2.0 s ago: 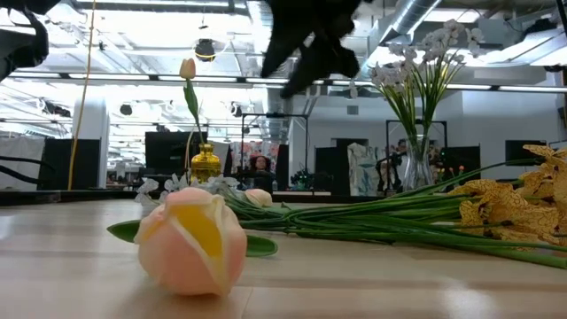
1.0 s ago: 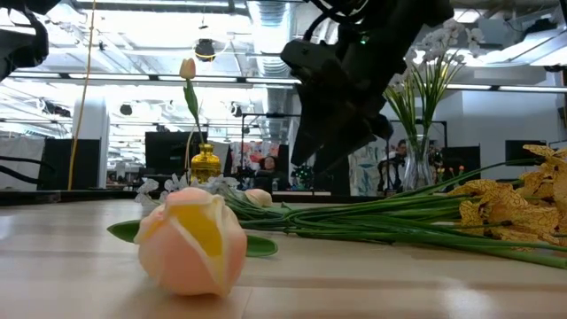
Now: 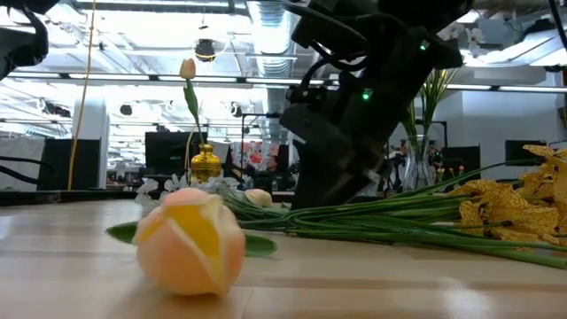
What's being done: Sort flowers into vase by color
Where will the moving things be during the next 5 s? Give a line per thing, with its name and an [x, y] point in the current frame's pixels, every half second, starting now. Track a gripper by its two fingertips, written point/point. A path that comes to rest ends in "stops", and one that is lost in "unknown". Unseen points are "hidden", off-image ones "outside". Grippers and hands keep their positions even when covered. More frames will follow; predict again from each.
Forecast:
peach tulip with green stem: [303, 205] [298, 205] [285, 178] [270, 112] [255, 46] [244, 39] [235, 42] [229, 31] [215, 59] [208, 71] [205, 76]
white flower bunch: [248, 204] [243, 204] [218, 203] stops
pink and yellow tulip: [190, 240] [192, 240] [241, 244] [247, 244] [253, 245] stops
yellow speckled flower bunch: [447, 211] [446, 211] [431, 209] [428, 209] stops
robot's right gripper: [295, 224]/[316, 224] [305, 229]/[310, 228] [300, 183]/[301, 184] [284, 120]/[284, 120] [244, 34]/[244, 35] [238, 30]/[238, 30] [234, 19]/[234, 20] [224, 8]/[225, 8] [214, 31]/[214, 32] [209, 46]/[209, 47] [204, 56]/[205, 56]

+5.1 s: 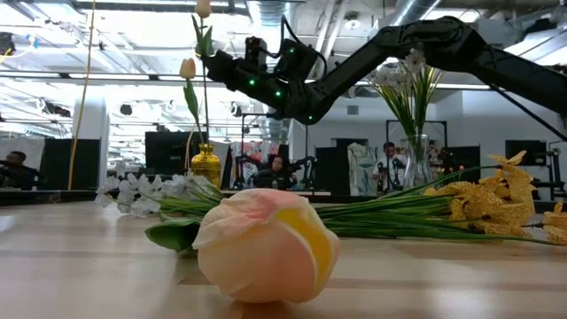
peach tulip with green stem: [205, 77] [203, 92] [201, 111] [194, 113] stops
robot's right gripper: [203, 56]/[205, 57] [201, 67]/[203, 68] [193, 72]/[203, 77] [188, 80]/[200, 86] [189, 90]/[201, 96] [193, 91]/[204, 98] [187, 76]/[199, 84] [191, 56]/[202, 64] [211, 54]/[221, 58] [247, 21]/[254, 28] outside/[276, 6]

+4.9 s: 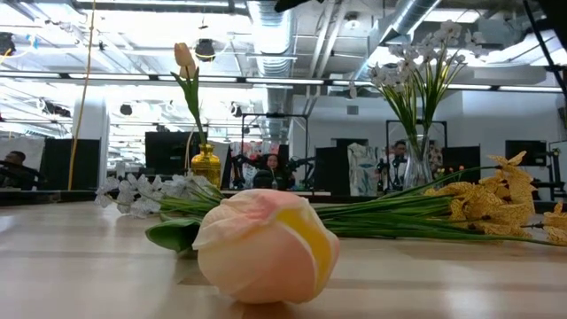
white flower bunch: [218, 203] [218, 203] [218, 203] [218, 203] [218, 203] [218, 203] [218, 196] [219, 164] [259, 83] [325, 20] [379, 10]
robot's left gripper: outside outside outside outside outside outside outside outside outside [144, 19]/[134, 3] [149, 24]/[142, 8]
robot's right gripper: outside/[276, 12] outside/[268, 23] [247, 60]/[269, 82] [237, 101]/[261, 117] [224, 164]/[251, 172] [219, 214]/[246, 212] [223, 223]/[239, 222] [232, 205]/[234, 206] [238, 82]/[240, 83] [315, 9]/[316, 11] [373, 10]/[374, 11]

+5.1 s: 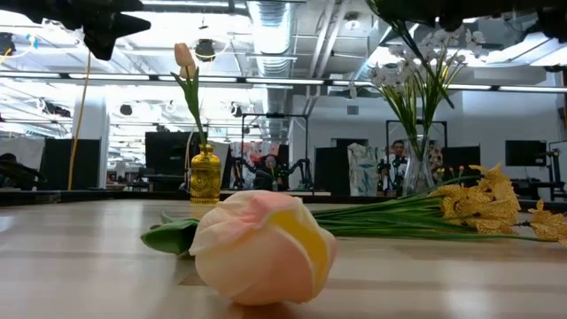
white flower bunch: [388, 11] [405, 12] [402, 32] [399, 39] [400, 47] [398, 52] [397, 55] [391, 63] [390, 68] [390, 72] [392, 80]
robot's right gripper: [377, 9]/[379, 10] [396, 11]/[397, 11] [392, 25]/[393, 25] [387, 34]/[389, 33] [392, 43]/[394, 43] [391, 47]/[392, 47] [390, 45]/[391, 45] [376, 58]/[378, 58] [381, 65]/[383, 65] [380, 67]/[382, 66] [382, 73]/[390, 71]

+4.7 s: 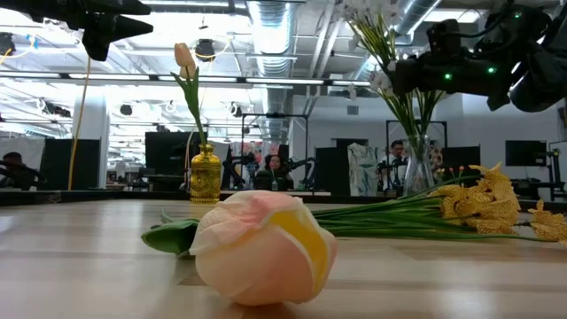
white flower bunch: [390, 74] [394, 85] [399, 96] [411, 103] [414, 105] [414, 104] [412, 104] [410, 107] [412, 109] stops
robot's right gripper: [382, 70]/[385, 69] [382, 74]/[394, 73] [384, 77]/[400, 76] [389, 69]/[410, 70] [399, 67]/[423, 65] [392, 39]/[417, 43] [388, 46]/[413, 44] [388, 61]/[412, 55] [394, 77]/[418, 69] stops

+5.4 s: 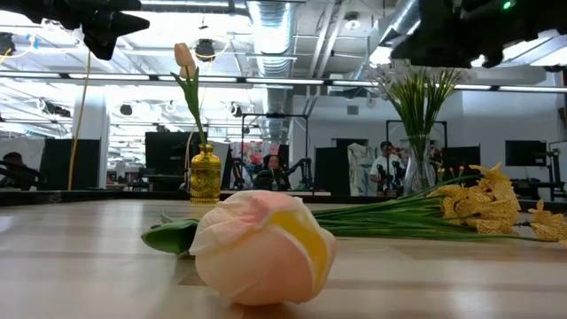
robot's left gripper: [148, 24]/[141, 9] [148, 5]/outside outside outside [219, 49]/[192, 33] [218, 105]/[188, 93] [267, 16]/outside [246, 35]/[214, 16] [226, 79]/[185, 64] [228, 131]/[189, 123] [213, 206]/[165, 200]
robot's right gripper: [392, 57]/[412, 62] [373, 52]/[386, 66] [366, 54]/[377, 68] [367, 60]/[378, 73] [369, 70]/[378, 83] [370, 74]/[379, 86] [370, 75]/[379, 86] [371, 78]/[380, 88] stops

